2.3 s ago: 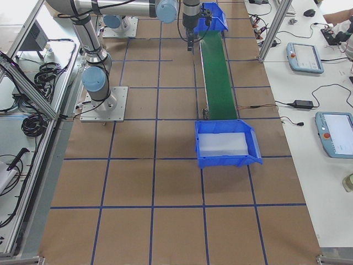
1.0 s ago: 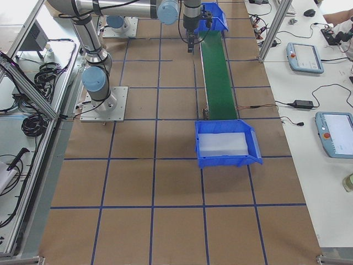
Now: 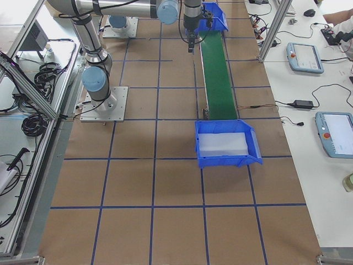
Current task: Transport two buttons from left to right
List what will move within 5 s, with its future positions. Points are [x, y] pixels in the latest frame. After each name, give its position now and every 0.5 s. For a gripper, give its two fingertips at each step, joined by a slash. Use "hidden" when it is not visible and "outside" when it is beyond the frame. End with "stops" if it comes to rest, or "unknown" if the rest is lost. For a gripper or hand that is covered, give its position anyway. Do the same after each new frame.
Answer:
red push button: hidden hidden hidden hidden hidden hidden hidden hidden hidden [209, 16] [209, 25]
robot's left gripper: [203, 5]/[192, 6] [206, 14]/[195, 14] [204, 17]/[193, 17] [202, 19]/[193, 19] [202, 20]/[194, 20] [201, 20]/[196, 20] [202, 14]/[198, 14] [205, 2]/[201, 3] [207, 5]/[204, 8] [212, 17]/[211, 21] [210, 32]/[211, 35]

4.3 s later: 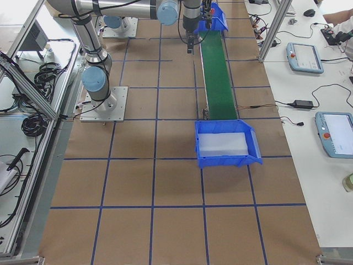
red push button: [208, 12] [209, 20] [210, 29] [210, 38] [211, 42] [211, 44] [211, 45] [211, 46] [211, 48] stops
robot's left gripper: [209, 10]/[208, 13] [212, 26]/[212, 29] [209, 35]/[210, 38] [208, 39]/[209, 42] [208, 35]/[210, 41] [208, 19]/[209, 26] [211, 1]/[207, 7] [216, 5]/[207, 8] [218, 15]/[207, 16] [217, 20]/[207, 20] [214, 22]/[208, 22]

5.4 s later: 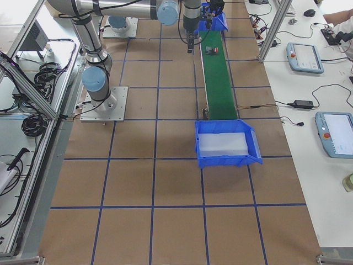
red push button: [212, 51] [212, 52] [212, 54] [212, 55] [213, 56] [213, 58] [213, 59] [213, 61] [213, 62] [214, 64] [214, 65]
yellow push button: hidden hidden [209, 8] [210, 19] [210, 25] [210, 31] [210, 37] [210, 39] [210, 40] stops
robot's left gripper: [214, 16]/[209, 17] [211, 4]/[207, 5] [209, 9]/[208, 12] [209, 22]/[210, 26] [209, 31]/[210, 35] [209, 31]/[211, 36] [205, 15]/[208, 23] outside/[191, 0] outside stops

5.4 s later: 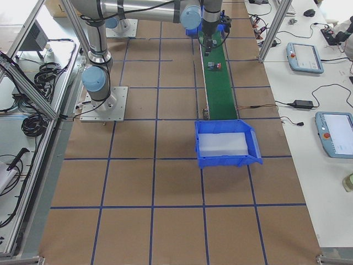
red push button: [214, 66] [214, 67] [215, 69] [215, 70] [215, 72] [215, 73] [216, 75] [217, 77] [223, 82] [229, 87] [228, 104]
robot's right gripper: [206, 46]/[208, 57] [214, 56]/[215, 67] [217, 65]/[218, 75] [217, 67]/[218, 78] [216, 67]/[217, 78] [213, 66]/[214, 76] [210, 70]/[211, 80] [212, 72]/[212, 79] [218, 71]/[219, 75] [224, 84]/[226, 90] [223, 112]/[226, 118]

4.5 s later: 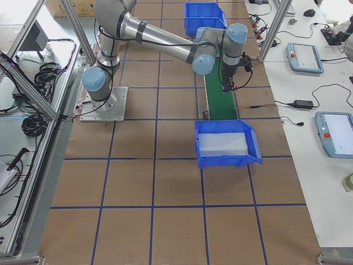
red push button: [229, 87] [228, 105] [227, 123] [226, 141] [225, 144] stops
yellow push button: hidden hidden hidden [213, 60] [214, 61] [214, 63] [214, 64] [214, 65] [214, 67] [214, 68] [215, 70]
robot's right gripper: [224, 86]/[226, 91] [223, 114]/[226, 120] [222, 133]/[225, 140] [221, 140]/[223, 146] [222, 137]/[226, 150] [224, 114]/[231, 129] [223, 88]/[229, 101] [220, 69]/[225, 80] [220, 66]/[224, 77] stops

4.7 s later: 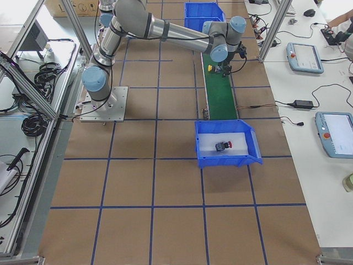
yellow push button: [215, 68] [215, 70] [216, 72] [217, 72] [217, 71] [218, 71] [218, 88] [218, 107] [221, 122] [227, 130] [234, 137]
robot's right gripper: [219, 66]/[223, 76] [220, 67]/[223, 77] [219, 67]/[223, 77] [219, 69]/[221, 78] [219, 71]/[220, 75] [222, 68]/[224, 73] [225, 82]/[227, 87] [224, 105]/[227, 111] [225, 129]/[228, 136] [233, 137]/[237, 144] [241, 135]/[245, 141]

